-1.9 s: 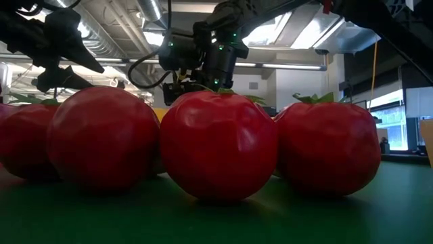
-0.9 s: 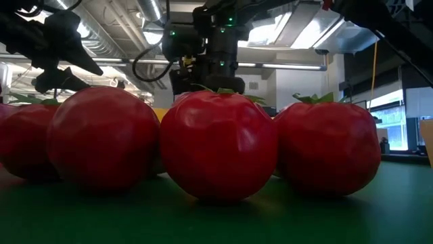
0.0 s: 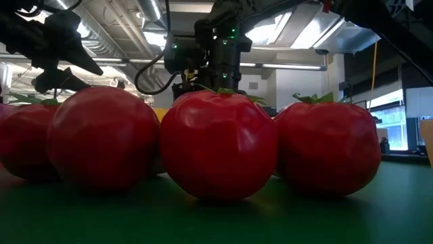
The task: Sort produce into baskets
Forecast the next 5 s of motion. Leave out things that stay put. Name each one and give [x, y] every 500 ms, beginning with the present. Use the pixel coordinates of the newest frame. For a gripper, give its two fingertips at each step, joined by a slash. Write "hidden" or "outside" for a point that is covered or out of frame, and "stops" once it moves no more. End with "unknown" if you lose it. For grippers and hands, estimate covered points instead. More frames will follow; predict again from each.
robot's right gripper: [218, 153]/[216, 153] [217, 150]/[216, 150] [182, 102]/[182, 103] [144, 81]/[145, 81] [145, 94]/[152, 94] [146, 90]/[146, 94] [182, 142]/[181, 140] [184, 150]/[181, 149] [180, 149]/[177, 148] [183, 160]/[181, 158] [183, 160]/[183, 159]

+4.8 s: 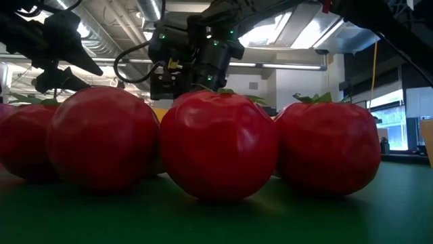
robot's right gripper: [184, 160]/[183, 159] [183, 144]/[183, 144] [149, 102]/[149, 101] [150, 103]/[154, 104] [130, 94]/[133, 97] [153, 121]/[149, 122] [151, 138]/[150, 135] [145, 147]/[145, 143] [144, 154]/[144, 150] [146, 152]/[146, 151] [151, 136]/[151, 136]

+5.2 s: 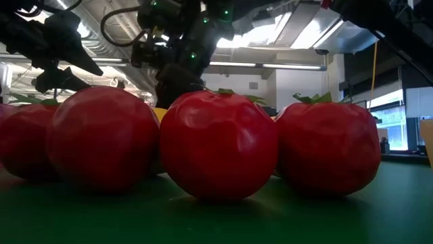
robot's right gripper: [154, 128]/[154, 128] [158, 135]/[159, 132] [158, 135]/[161, 131] [149, 144]/[155, 140] [143, 153]/[151, 149] [150, 157]/[157, 152] [162, 160]/[166, 156] [165, 159]/[165, 158] [165, 129]/[166, 129] [162, 102]/[163, 102] [150, 94]/[155, 93]

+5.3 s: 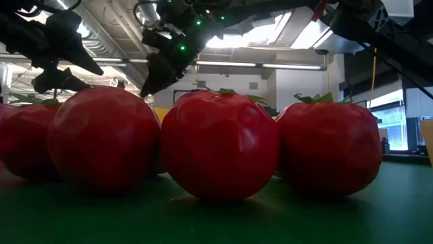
robot's left gripper: [94, 92]/[103, 76] [95, 92]/[103, 76] [94, 93]/[101, 76] [81, 118]/[85, 100] [63, 146]/[69, 140] [73, 150]/[79, 144] [68, 156]/[74, 152] [75, 154]/[80, 150] [76, 153]/[80, 150] [109, 111]/[111, 107] [160, 5]/outside
robot's right gripper: [143, 90]/[151, 89] [113, 94]/[118, 94] [119, 97]/[121, 102] [212, 42]/[202, 50] [257, 3]/[249, 14] [257, 5]/[249, 15] [257, 5]/[249, 15] [257, 5]/[249, 15] [257, 4]/[249, 15] outside outside

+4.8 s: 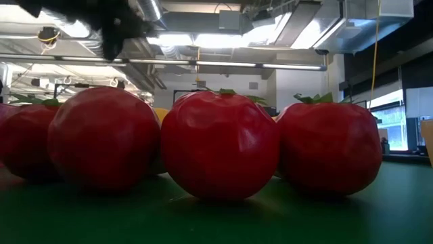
robot's left gripper: [154, 36]/[154, 28] outside outside [177, 1]/outside outside stops
robot's right gripper: outside [210, 20]/[209, 33] [194, 7]/outside outside outside outside outside outside outside stops

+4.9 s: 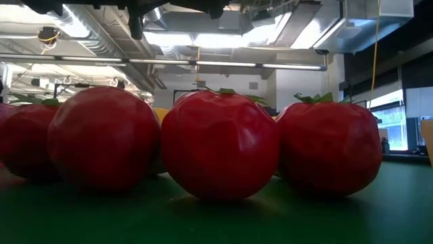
robot's left gripper: outside outside [175, 3]/outside [140, 8]/outside [138, 21]/[141, 3] [139, 22]/[142, 4] [138, 28]/[141, 10] [138, 29]/[141, 12] [143, 61]/[148, 48] [120, 100]/[124, 93] [113, 127]/[117, 127]
robot's right gripper: outside outside [176, 4]/[178, 1] [170, 25]/[173, 24] [161, 78]/[165, 78] [149, 94]/[162, 93] [148, 94]/[161, 94] [147, 93]/[159, 92] [141, 62]/[148, 64] [187, 99]/[184, 99] [180, 95]/[178, 95]

